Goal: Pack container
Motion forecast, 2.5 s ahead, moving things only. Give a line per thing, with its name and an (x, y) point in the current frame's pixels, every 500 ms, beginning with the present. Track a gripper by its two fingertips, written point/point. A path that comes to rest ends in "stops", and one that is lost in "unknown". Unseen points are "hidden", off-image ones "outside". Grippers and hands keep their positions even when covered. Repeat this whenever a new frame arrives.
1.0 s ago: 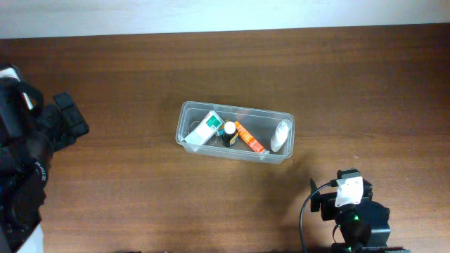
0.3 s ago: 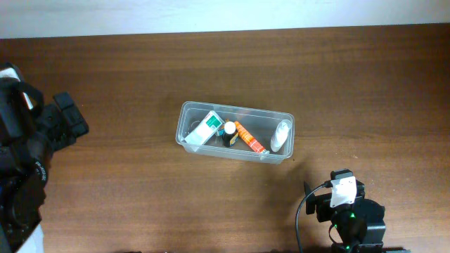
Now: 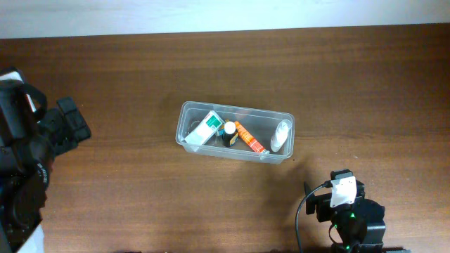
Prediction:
robot's left gripper: (15, 131)/(70, 109) (18, 127)/(72, 104) (87, 168)/(125, 153) (113, 187)/(147, 177) stops

